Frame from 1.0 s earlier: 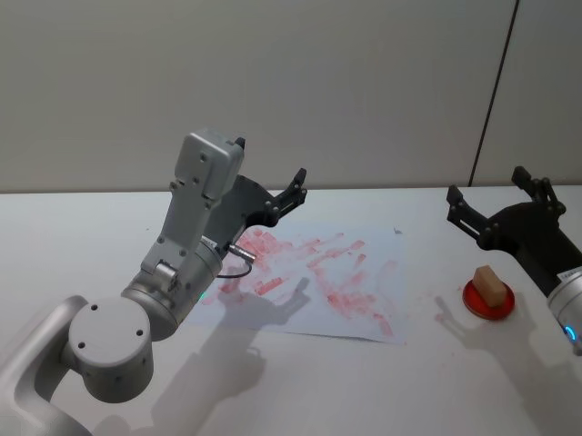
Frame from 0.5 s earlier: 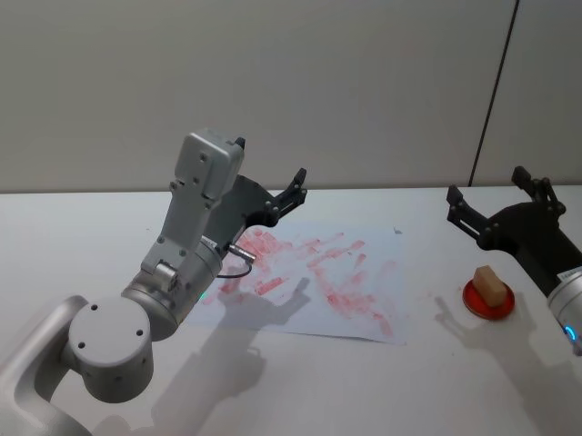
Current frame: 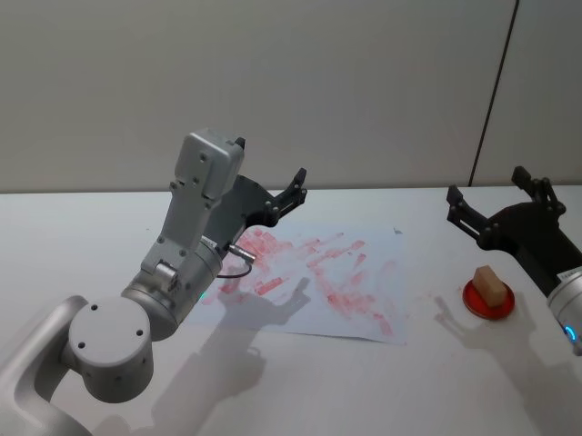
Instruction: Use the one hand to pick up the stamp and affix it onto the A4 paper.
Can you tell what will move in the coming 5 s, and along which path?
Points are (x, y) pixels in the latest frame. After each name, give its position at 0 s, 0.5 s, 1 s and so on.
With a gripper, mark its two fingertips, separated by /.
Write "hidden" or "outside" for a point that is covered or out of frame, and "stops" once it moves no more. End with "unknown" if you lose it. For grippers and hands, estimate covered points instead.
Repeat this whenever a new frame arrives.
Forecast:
wooden stamp: (489, 286) (489, 286) (489, 286) (489, 286) (489, 286) (489, 286) (489, 286) (485, 287) (469, 255) (409, 231) (367, 274)
robot's right gripper: (451, 195)/(513, 176) (461, 208)/(522, 189) (497, 257)/(557, 240) (500, 274)/(557, 255) (475, 287)/(528, 266) (463, 291)/(510, 272) (468, 288)/(494, 277) (475, 286)/(487, 282) (458, 253)/(469, 247) (400, 231)/(411, 226) (351, 271)/(360, 265)

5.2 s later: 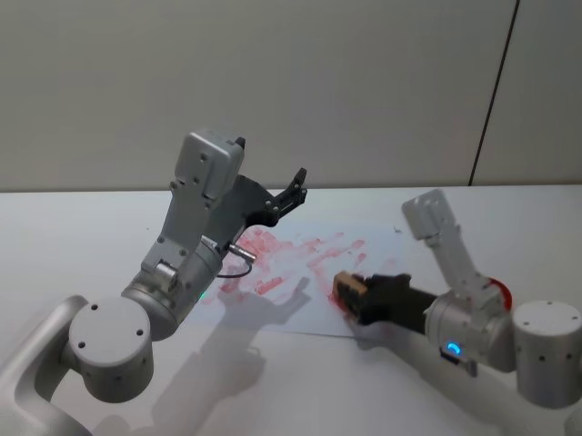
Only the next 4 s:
wooden stamp: (350, 291) (335, 299) (334, 268) (375, 223) (424, 223) (460, 252) (488, 275) (483, 281) (480, 284)
ink-stained A4 paper: (302, 277) (292, 281) (290, 275) stops
robot's right gripper: (341, 291)/(350, 285) (327, 306)/(336, 300) (322, 280)/(332, 274) (367, 207)/(377, 202) (455, 234)/(466, 230) (489, 260)/(500, 256) (478, 278)/(489, 274) (466, 286)/(484, 278) (453, 293)/(492, 275)

